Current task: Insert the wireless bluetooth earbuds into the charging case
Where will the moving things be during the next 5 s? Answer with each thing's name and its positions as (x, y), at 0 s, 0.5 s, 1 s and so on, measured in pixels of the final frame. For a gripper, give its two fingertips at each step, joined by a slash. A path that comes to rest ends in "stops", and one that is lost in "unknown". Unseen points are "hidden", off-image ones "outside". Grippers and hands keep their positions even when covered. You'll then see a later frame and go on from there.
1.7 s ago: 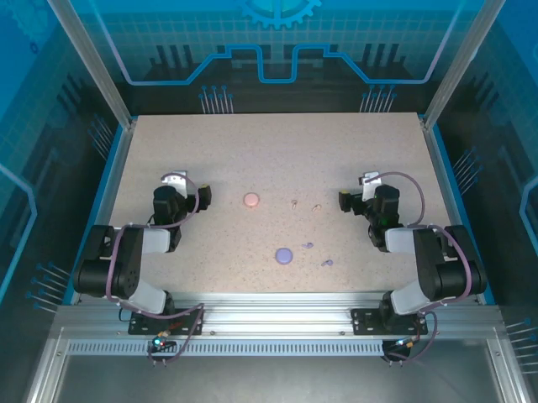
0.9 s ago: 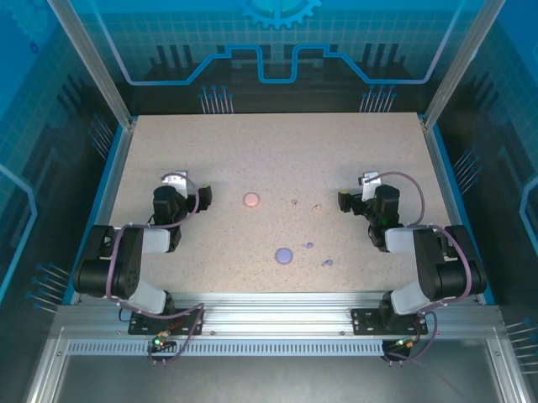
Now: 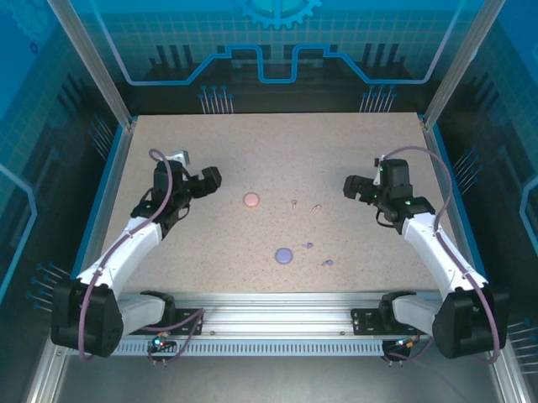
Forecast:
purple charging case: (284, 256) (284, 256) (284, 256) (284, 256) (284, 256) (284, 256) (284, 256) (279, 251) (283, 215) (281, 205) (278, 201)
robot's left gripper: (188, 181)/(214, 172) (216, 201)/(241, 190) (213, 207)/(237, 193) (207, 202)/(229, 186) (208, 204)/(229, 187) (209, 204)/(231, 187) (210, 204)/(232, 188) (213, 204)/(233, 189) (228, 208)/(244, 198) (244, 206)/(259, 198) (257, 209)/(269, 204)
robot's right gripper: (351, 183)/(380, 190) (309, 220)/(338, 224) (284, 239)/(314, 245) (270, 246)/(297, 253) (272, 250)/(295, 255) (274, 252)/(294, 256) (277, 253)/(294, 257) (273, 248)/(286, 252) (279, 206)/(290, 214) (271, 194)/(279, 204) (268, 190)/(276, 200)

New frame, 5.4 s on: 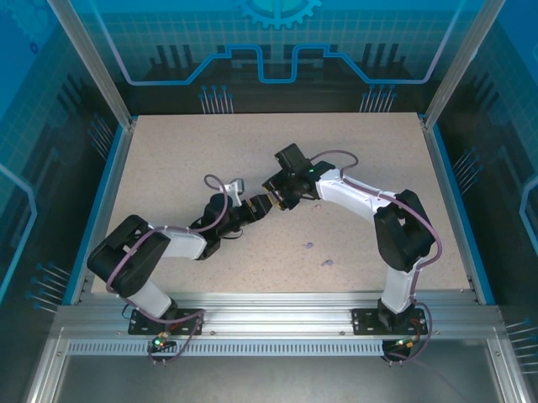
purple charging case: (275, 198) (275, 198) (275, 198) (274, 196) (273, 190) (273, 191) (274, 191) (273, 189) (274, 187) (277, 190) (277, 191)
robot's left gripper: (261, 204)/(271, 199) (264, 200)/(272, 197) (266, 199)/(271, 197) (268, 198)/(271, 197) (270, 187)/(273, 186) (269, 192)/(272, 192) (271, 193)/(273, 192) (270, 191)/(272, 190) (272, 189)/(274, 189) (275, 193)/(277, 192) (275, 193)/(277, 192)
robot's right gripper: (267, 190)/(275, 201) (267, 191)/(275, 201) (267, 191)/(274, 201) (264, 183)/(279, 204) (300, 175)/(321, 190) (288, 194)/(306, 193) (279, 195)/(295, 192) (287, 191)/(303, 193) (291, 188)/(302, 190) (287, 188)/(295, 189) (284, 191)/(291, 192)

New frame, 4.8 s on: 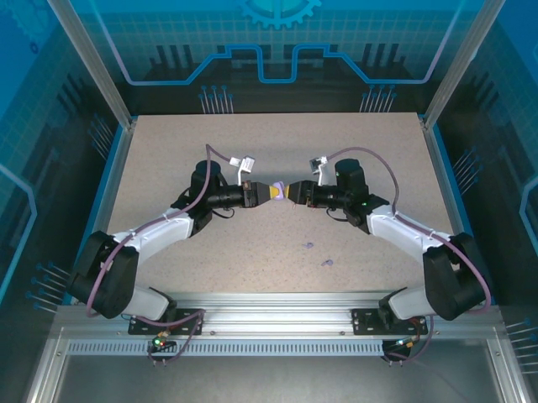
purple charging case: (277, 191) (277, 191) (277, 191) (276, 186) (282, 182) (287, 198) stops
robot's left gripper: (275, 193)/(277, 192) (275, 193)/(277, 192) (275, 192)/(277, 192) (272, 192)/(279, 191) (262, 167)/(276, 170) (269, 189)/(281, 189) (278, 200)/(286, 199) (282, 200)/(288, 199) (285, 203)/(289, 201) stops
robot's right gripper: (285, 191)/(292, 192) (282, 192)/(287, 193) (282, 191)/(283, 192) (282, 188)/(282, 188) (290, 177)/(290, 177) (294, 198)/(295, 198) (294, 200)/(294, 200) (293, 198)/(294, 198) stops

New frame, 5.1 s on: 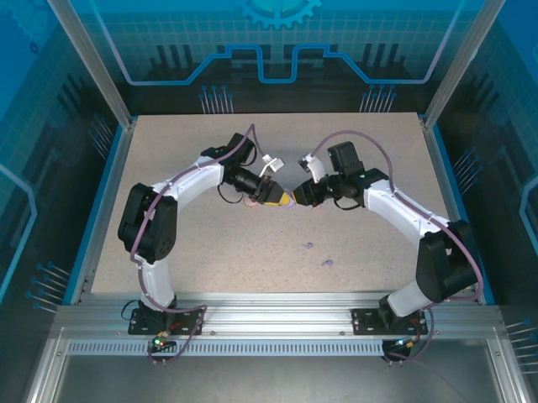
purple charging case: (287, 199) (273, 188) (259, 174) (244, 160) (235, 152) stops
robot's left gripper: (286, 204)/(288, 203) (274, 195)/(277, 195) (254, 181)/(258, 183) (239, 168)/(243, 170) (238, 154)/(243, 156) stops
robot's right gripper: (292, 195)/(296, 193) (309, 186)/(326, 183) (313, 222)/(333, 228) (309, 230)/(328, 239) (308, 238)/(320, 245) (306, 243)/(316, 250) (306, 243)/(313, 247) (308, 240)/(315, 243) (303, 238)/(314, 243) (304, 242)/(313, 246) (306, 242)/(310, 244)

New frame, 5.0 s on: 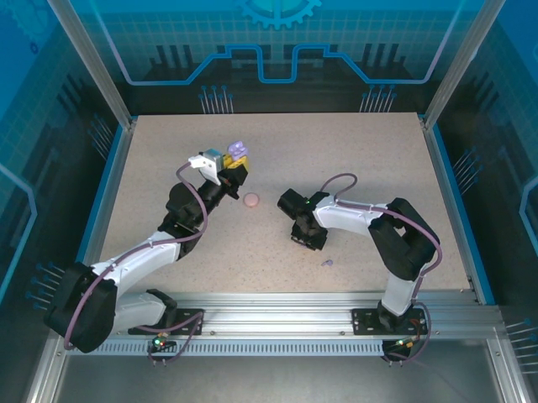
purple charging case: (237, 153) (239, 154) (239, 157) (237, 161) (239, 161) (240, 162) (241, 163) (243, 162) stops
robot's left gripper: (240, 155)/(245, 157) (242, 157)/(247, 159) (240, 163)/(245, 165) (240, 164)/(244, 167) (241, 165)/(245, 167) (242, 166)/(247, 168) (243, 166)/(248, 169) (245, 166)/(250, 168) stops
robot's right gripper: (306, 242)/(310, 244) (303, 231)/(307, 232) (299, 221)/(303, 220) (292, 230)/(298, 227) (284, 232)/(299, 229) (291, 231)/(303, 234) (294, 229)/(304, 233) (295, 230)/(303, 233) stops

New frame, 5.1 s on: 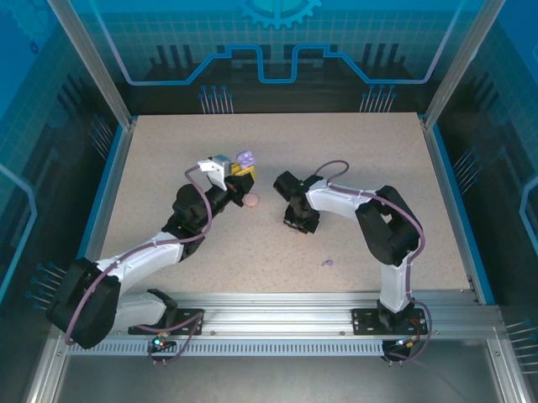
purple earbud: (299, 231) (288, 222) hidden hidden hidden (283, 238) (283, 238) (283, 238) (285, 237) (286, 236) hidden
robot's right gripper: (298, 228)/(301, 229) (288, 220)/(291, 219) (281, 234)/(284, 230) (277, 239)/(286, 227) (282, 233)/(297, 234) (279, 229)/(291, 235) (280, 235)/(290, 239) (282, 237)/(289, 240) (283, 237)/(287, 239) (294, 234)/(296, 234) (310, 200)/(312, 200)

